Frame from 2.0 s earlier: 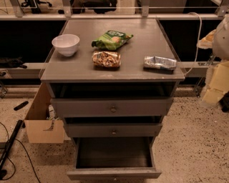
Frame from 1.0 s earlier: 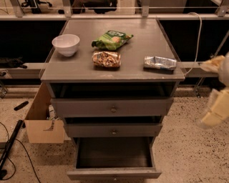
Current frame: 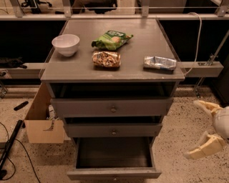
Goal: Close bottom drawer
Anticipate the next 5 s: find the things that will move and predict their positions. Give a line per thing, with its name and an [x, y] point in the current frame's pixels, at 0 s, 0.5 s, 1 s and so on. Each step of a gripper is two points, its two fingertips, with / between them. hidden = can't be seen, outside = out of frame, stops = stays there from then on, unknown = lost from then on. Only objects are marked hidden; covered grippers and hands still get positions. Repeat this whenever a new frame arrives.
white gripper with yellow fingers: [194, 102]/[185, 155] [189, 109]/[177, 160] [184, 123]/[167, 168] [185, 127]/[168, 170] [177, 128]/[163, 171] [167, 132]/[157, 173] [161, 135]/[157, 174] [159, 138]/[156, 172] [155, 146]/[153, 162] [151, 152]/[150, 155] [150, 157]/[150, 159]

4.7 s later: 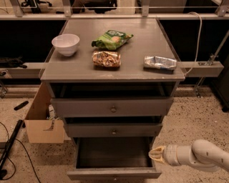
white gripper with yellow fingers: [149, 153]/[149, 155] [151, 159]/[151, 161] [149, 162]/[149, 164] [144, 169]/[144, 172] [141, 176]/[140, 179] [137, 181]/[137, 182] [134, 181]/[134, 182] [133, 181]/[133, 182] [133, 182]/[133, 182] [132, 179]/[133, 182] [133, 172]/[133, 182]

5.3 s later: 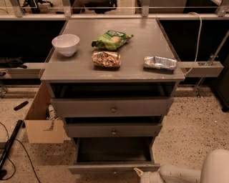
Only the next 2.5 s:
gray wooden drawer: [114, 153] [114, 151] [114, 148] [114, 145] [114, 143] [114, 138]
white gripper with yellow fingers: [135, 169]/[133, 182] [131, 166]/[130, 176] [130, 163]/[130, 170] [131, 160]/[130, 164] [132, 156]/[130, 170] [133, 148]/[131, 171]

